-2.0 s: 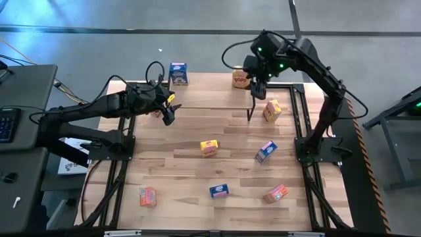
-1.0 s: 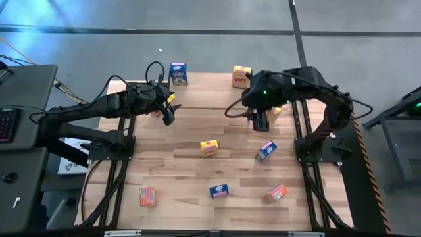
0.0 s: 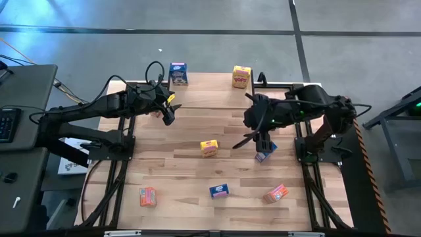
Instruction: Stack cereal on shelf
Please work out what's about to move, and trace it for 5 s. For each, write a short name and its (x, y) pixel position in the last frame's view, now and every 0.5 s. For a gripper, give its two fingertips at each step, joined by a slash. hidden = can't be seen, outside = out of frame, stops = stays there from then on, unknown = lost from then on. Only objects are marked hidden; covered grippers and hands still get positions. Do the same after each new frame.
robot's right gripper: (245, 135)/(245, 123) (246, 138)/(246, 126) (258, 141)/(258, 130) (263, 137)/(264, 126) (261, 139)/(260, 129) (264, 150)/(262, 140) (268, 154)/(264, 144) stops

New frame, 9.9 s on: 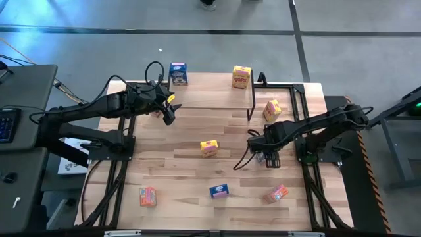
blue cereal box: (264, 151) (264, 151) (257, 151) (250, 146) (244, 139) (239, 129) (235, 124) (230, 124) (225, 124) (221, 124) (220, 124)
robot's left gripper: (175, 93)/(181, 104) (175, 93)/(181, 105) (175, 92)/(181, 104) (176, 91)/(182, 104) (176, 91)/(181, 104) (176, 85)/(182, 98) (195, 102)/(197, 114) (211, 112)/(212, 125) (216, 116)/(217, 129) stops
robot's right gripper: (268, 154)/(268, 146) (267, 154)/(269, 146) (260, 156)/(263, 148) (253, 151)/(255, 142) (248, 142)/(250, 134) (243, 127)/(245, 118) (240, 122)/(242, 113) (233, 126)/(235, 117) (224, 127)/(225, 118) (219, 127)/(220, 118) (219, 127)/(220, 118)

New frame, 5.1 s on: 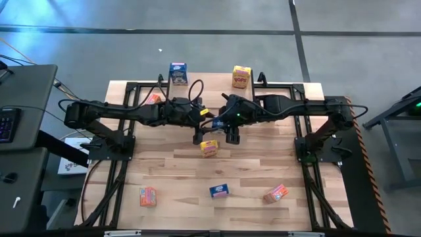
blue cereal box: (220, 124) (220, 125) (220, 125) (220, 126) (210, 117) (199, 105) (189, 93) (181, 88) (178, 86) stops
robot's left gripper: (217, 118)/(217, 129) (217, 121)/(217, 130) (218, 121)/(217, 130) (217, 121)/(217, 130) (214, 117)/(214, 126) (198, 102)/(199, 110) (183, 88)/(186, 96) (175, 83)/(177, 90) (174, 82)/(175, 90) stops
robot's right gripper: (219, 127)/(220, 118) (219, 127)/(220, 118) (219, 128)/(220, 118) (219, 129)/(220, 117) (222, 126)/(223, 113) (232, 119)/(235, 105) (242, 123)/(245, 110) (243, 128)/(247, 116) (244, 131)/(247, 119) (249, 137)/(251, 125) (251, 139)/(252, 128)

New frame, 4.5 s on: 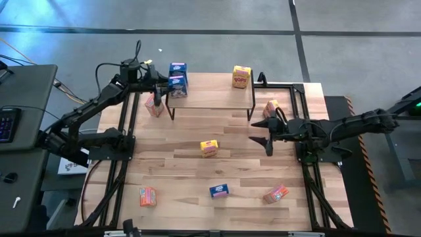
robot's right gripper: (249, 137)/(251, 125) (251, 139)/(252, 128) (251, 141)/(252, 129) (255, 140)/(256, 129) (259, 138)/(261, 127) (259, 139)/(260, 128) (261, 132)/(265, 121) stops

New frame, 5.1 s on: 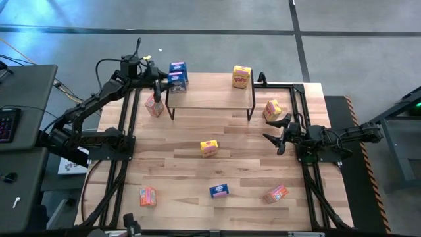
robot's left gripper: (172, 77)/(174, 85) (172, 77)/(174, 85) (174, 78)/(176, 86) (174, 77)/(176, 85) (174, 75)/(177, 86) (171, 75)/(174, 86) (157, 68)/(164, 78) (146, 83)/(155, 90) (139, 94)/(149, 100) (142, 97)/(153, 105) (144, 99)/(154, 107)

